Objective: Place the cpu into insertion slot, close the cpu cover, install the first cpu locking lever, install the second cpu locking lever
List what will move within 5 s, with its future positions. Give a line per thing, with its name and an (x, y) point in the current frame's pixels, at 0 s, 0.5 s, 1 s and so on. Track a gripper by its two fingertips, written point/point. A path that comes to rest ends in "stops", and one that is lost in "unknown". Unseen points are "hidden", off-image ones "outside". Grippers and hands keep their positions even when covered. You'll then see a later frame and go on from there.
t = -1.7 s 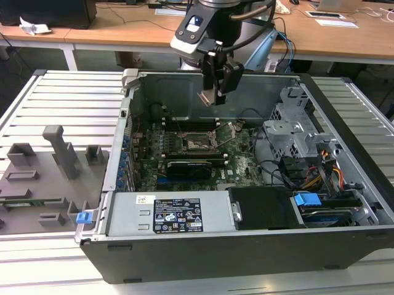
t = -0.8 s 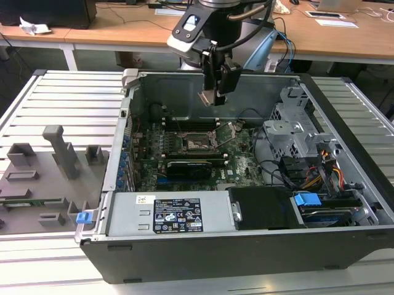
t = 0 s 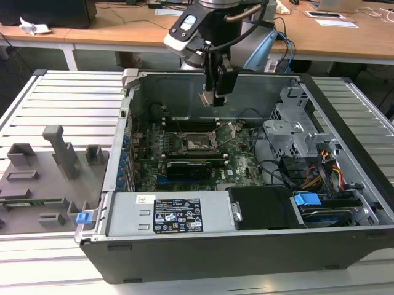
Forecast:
silver cpu chip: (213, 98) (213, 100) (212, 102) (211, 104) (210, 106) (210, 108) (210, 110) (209, 112) (209, 114) (208, 116) (208, 118)
gripper: (218, 107)/(211, 94) (217, 109)/(212, 96) (215, 111)/(211, 98) (213, 113)/(209, 100) (212, 116)/(209, 103) (212, 118)/(209, 105) (212, 120)/(209, 107) (211, 121)/(208, 108) (211, 123)/(208, 110) (210, 126)/(208, 113) (210, 128)/(207, 115)

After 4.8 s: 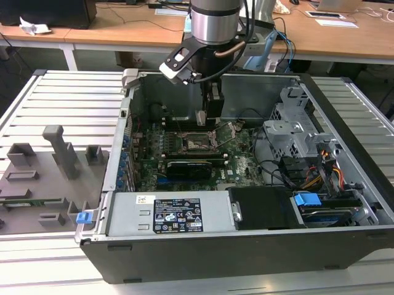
silver cpu chip: (208, 117) (207, 120) (207, 122) (206, 123) (206, 124) (206, 125) (205, 127) (205, 128) (204, 129) (203, 131) (200, 134)
gripper: (210, 127)/(207, 114) (209, 129)/(206, 116) (208, 131)/(206, 118) (208, 132)/(205, 120) (208, 134)/(205, 121) (208, 135)/(205, 122) (207, 136)/(205, 123) (207, 138)/(204, 125) (206, 138)/(203, 125) (204, 139)/(202, 127) (202, 142)/(200, 130)

